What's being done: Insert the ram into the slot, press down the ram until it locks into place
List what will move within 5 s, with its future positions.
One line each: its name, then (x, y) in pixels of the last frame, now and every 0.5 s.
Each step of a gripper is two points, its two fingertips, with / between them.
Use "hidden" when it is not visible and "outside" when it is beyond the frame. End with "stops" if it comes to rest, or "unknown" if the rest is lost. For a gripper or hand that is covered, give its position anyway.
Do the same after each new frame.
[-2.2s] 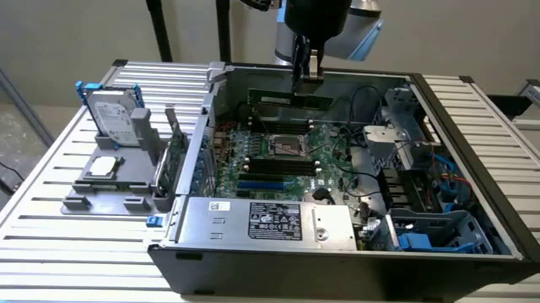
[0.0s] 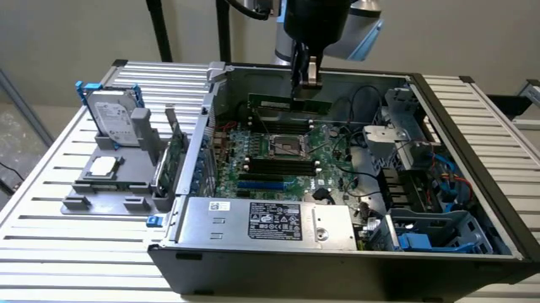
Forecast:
green RAM stick: (289, 104) (290, 108) (290, 112) (290, 115) (287, 120) (287, 123) (288, 127) (290, 130) (290, 135) (290, 138) (289, 141)
gripper: (296, 104)/(296, 106) (295, 109)/(295, 110) (296, 112)/(296, 114) (296, 115)/(296, 117) (293, 119)/(293, 121) (292, 124)/(292, 125) (293, 128)/(294, 129) (294, 132)/(295, 133) (295, 136)/(295, 137) (294, 140)/(294, 141) (293, 143)/(294, 145)

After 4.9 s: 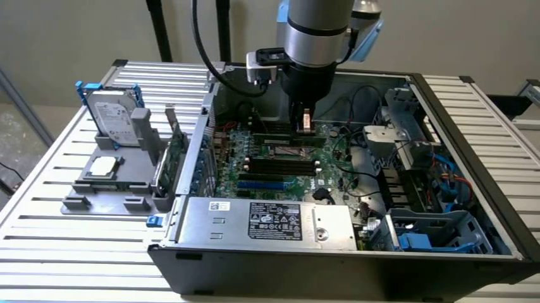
green RAM stick: (289, 141) (288, 144) (288, 149) (287, 153) (286, 156) (285, 159) (284, 161) stops
gripper: (293, 143)/(294, 144) (293, 146)/(293, 148) (292, 150)/(292, 151) (291, 153)/(291, 155) (290, 157)/(290, 158) (289, 160)/(289, 162) stops

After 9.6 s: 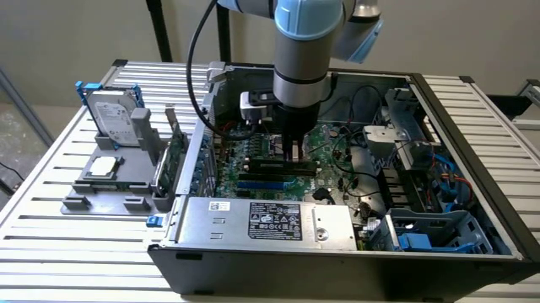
gripper: (286, 168)/(287, 169) (286, 168)/(286, 169) (286, 168)/(286, 170) (286, 164)/(286, 169) (287, 157)/(288, 161) (286, 158)/(286, 158) (280, 158)/(281, 158) stops

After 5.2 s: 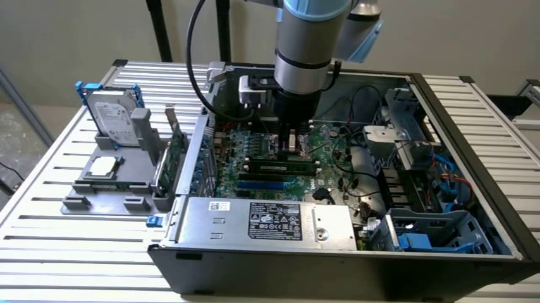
gripper: (281, 159)/(281, 159) (282, 160)/(282, 160) (282, 162)/(282, 162) (283, 163)/(283, 163) (282, 165)/(282, 165) (285, 161)/(285, 161) (290, 155)/(290, 155) stops

